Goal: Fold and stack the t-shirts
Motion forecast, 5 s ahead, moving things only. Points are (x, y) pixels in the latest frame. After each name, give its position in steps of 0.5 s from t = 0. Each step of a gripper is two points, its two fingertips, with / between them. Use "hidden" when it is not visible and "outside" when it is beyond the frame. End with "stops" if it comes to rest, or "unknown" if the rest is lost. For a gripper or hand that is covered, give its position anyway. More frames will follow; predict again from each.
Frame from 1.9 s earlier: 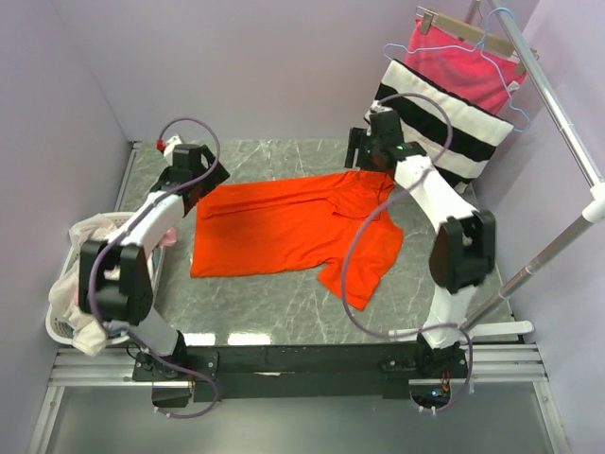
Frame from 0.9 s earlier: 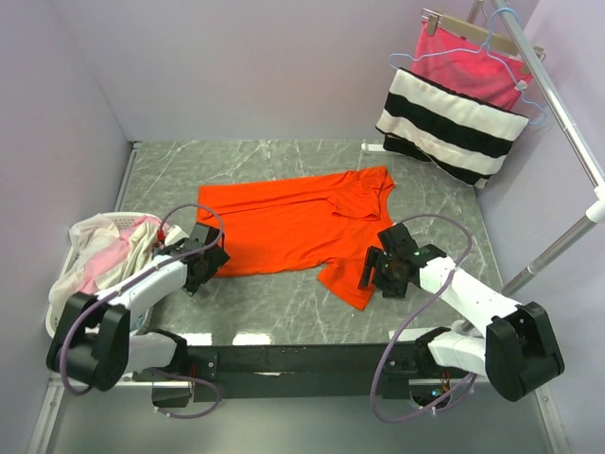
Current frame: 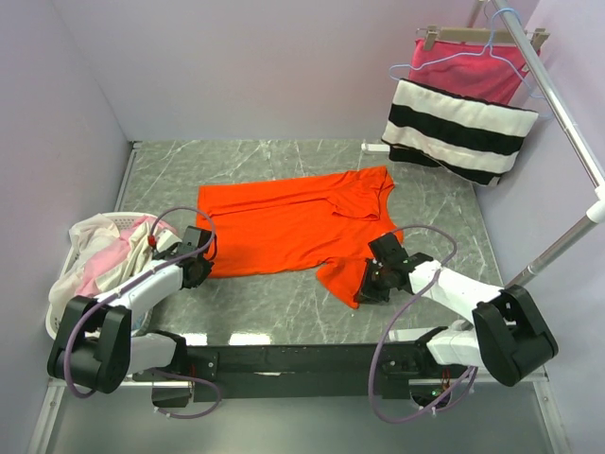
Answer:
orange t-shirt: (306, 230) (305, 229) (304, 226) (302, 221) (300, 215) (299, 211) (296, 209) stops
robot's left gripper: (202, 274)/(202, 274) (200, 274)/(200, 274) (199, 266)/(199, 266) (198, 251)/(198, 251) (198, 240)/(198, 240) (203, 231)/(203, 231) (198, 233)/(198, 233) (191, 237)/(205, 226) (199, 216)/(221, 199) (224, 220)/(245, 206) (215, 233)/(238, 219)
robot's right gripper: (356, 300)/(356, 300) (364, 293)/(364, 293) (375, 264)/(375, 264) (377, 237)/(377, 237) (375, 209)/(375, 209) (366, 197)/(366, 197) (371, 180)/(371, 180) (356, 171)/(371, 175) (363, 190)/(379, 194) (377, 215)/(397, 219) (391, 226)/(394, 227)

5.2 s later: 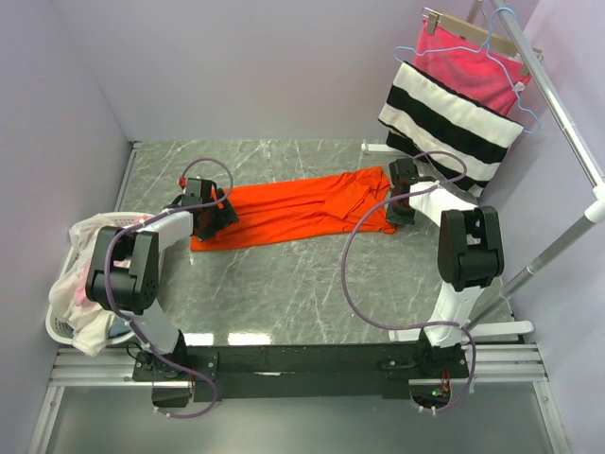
robot's right gripper: (396, 227)/(396, 227) (405, 226)/(417, 228) (377, 200)/(390, 205) (352, 212)/(363, 218) (348, 220)/(354, 223) (345, 214)/(345, 214) (320, 194)/(328, 197) (324, 194)/(336, 198) (312, 199)/(324, 202) (307, 201)/(310, 201) (328, 203)/(340, 204)

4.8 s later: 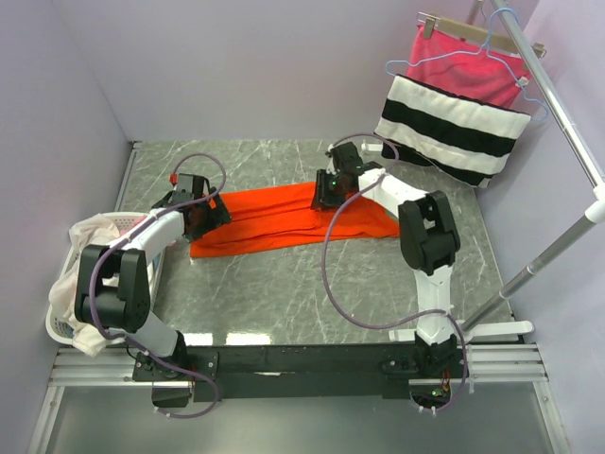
orange t-shirt: (296, 216) (296, 216) (293, 221) (282, 239) (275, 251) (273, 253) (270, 250) (267, 236) (265, 229) (265, 229) (272, 232)
robot's left gripper: (202, 235)/(228, 222) (217, 201)/(241, 188) (220, 225)/(244, 213) (247, 272)/(273, 262) (241, 242)/(272, 235) (302, 183)/(327, 182) (317, 196)/(338, 196) (293, 171)/(312, 166) (274, 160)/(294, 153) (271, 158)/(291, 150) (265, 154)/(286, 146)
robot's right gripper: (313, 207)/(321, 208) (350, 201)/(362, 203) (338, 200)/(349, 202) (298, 201)/(310, 200) (333, 163)/(347, 164) (341, 215)/(356, 215) (321, 242)/(335, 241) (294, 253)/(307, 251) (272, 274)/(284, 271) (275, 285)/(287, 282) (289, 287)/(302, 283)

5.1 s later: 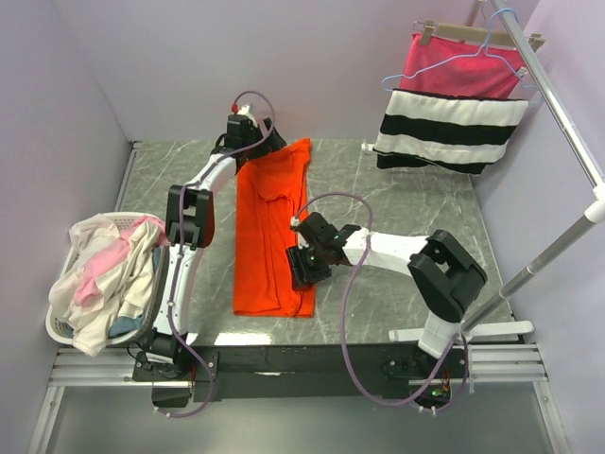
robot's left gripper: (265, 151)/(286, 144) (262, 132)/(288, 128) (268, 224)/(297, 224) (272, 230)/(299, 231) (280, 229)/(295, 229) (286, 232)/(291, 233) (282, 232)/(282, 232) (263, 236)/(289, 234) (272, 252)/(299, 252) (281, 294)/(303, 297) (286, 304)/(291, 305)
robot's right gripper: (294, 287)/(307, 283) (325, 228)/(342, 227) (332, 216)/(349, 216) (332, 222)/(349, 221) (334, 225)/(351, 225) (335, 226)/(351, 225) (320, 238)/(334, 238) (298, 259)/(311, 258) (314, 257)/(328, 255) (329, 248)/(345, 247) (330, 246)/(347, 246)

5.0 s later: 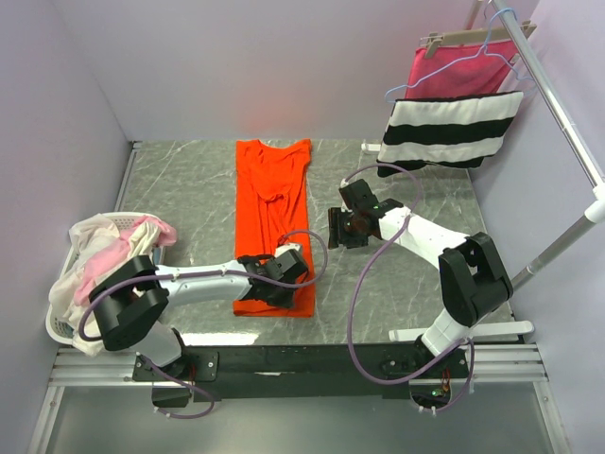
robot's left gripper: (286, 303)/(290, 304) (285, 303)/(285, 303) (273, 315)/(302, 317) (226, 305)/(259, 297) (212, 328)/(243, 314) (217, 325)/(247, 311) (221, 320)/(249, 306) (234, 311)/(234, 311) (235, 321)/(239, 319) (222, 325)/(252, 311) (236, 314)/(240, 312)
robot's right gripper: (330, 246)/(347, 246) (327, 248)/(343, 248) (324, 253)/(339, 252) (307, 290)/(321, 287) (303, 307)/(317, 306) (291, 315)/(305, 314) (293, 315)/(304, 314) (304, 314)/(305, 314) (314, 315)/(324, 314) (306, 316)/(321, 315) (299, 317)/(312, 316)

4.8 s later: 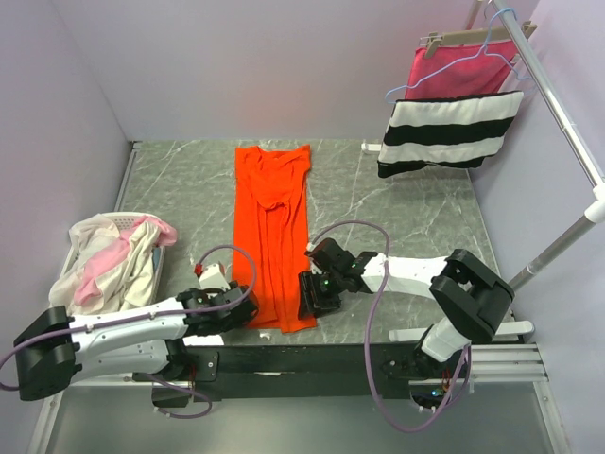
orange t-shirt: (272, 237) (272, 236) (272, 236) (272, 236) (272, 235) (272, 234) (272, 219) (272, 210) stops
robot's left gripper: (230, 319)/(247, 311) (239, 311)/(239, 311) (247, 290)/(247, 290) (243, 298)/(243, 298) (244, 301)/(244, 301) (242, 299)/(242, 299) (239, 266)/(239, 266) (240, 230)/(240, 230) (233, 217)/(246, 212) (228, 208)/(257, 198) (232, 232)/(260, 223)
robot's right gripper: (299, 317)/(312, 316) (308, 317)/(310, 317) (306, 301)/(306, 301) (311, 312)/(321, 310) (300, 316)/(303, 316) (303, 304)/(303, 304) (302, 255)/(302, 255) (298, 235)/(298, 235) (299, 215)/(307, 216) (295, 213)/(306, 213) (282, 240)/(293, 240)

